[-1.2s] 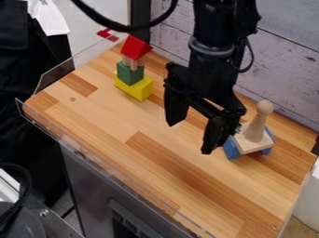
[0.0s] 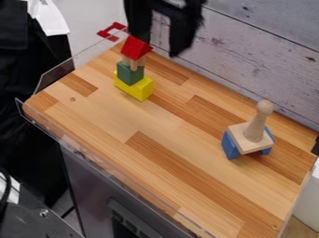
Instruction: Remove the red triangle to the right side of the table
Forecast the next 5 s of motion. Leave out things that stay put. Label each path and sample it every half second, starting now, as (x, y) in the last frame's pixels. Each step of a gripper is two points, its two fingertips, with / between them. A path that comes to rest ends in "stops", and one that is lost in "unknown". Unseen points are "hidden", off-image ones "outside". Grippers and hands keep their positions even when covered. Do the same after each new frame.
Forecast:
red triangular block: (136, 48) (136, 48) (136, 48) (136, 48) (136, 48) (136, 48) (135, 47) (133, 46) (128, 41) (130, 35) (152, 69)
black robot gripper: (140, 41)/(178, 53) (122, 31)/(155, 44) (104, 22)/(131, 35) (105, 20)/(128, 33) (117, 22)/(139, 35) (119, 30)/(141, 43) (119, 36)/(142, 48) (120, 37)/(140, 48) (118, 34)/(137, 44) (119, 29)/(141, 40) (140, 63)/(163, 77)

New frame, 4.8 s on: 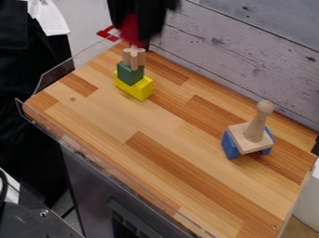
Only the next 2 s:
red triangular block: (135, 31) (171, 115) (179, 152) (185, 167) (186, 167)
black robot gripper: (121, 26)/(146, 38) (160, 108)/(181, 123) (168, 147)/(187, 162) (169, 161)/(194, 182) (159, 119)/(191, 146)

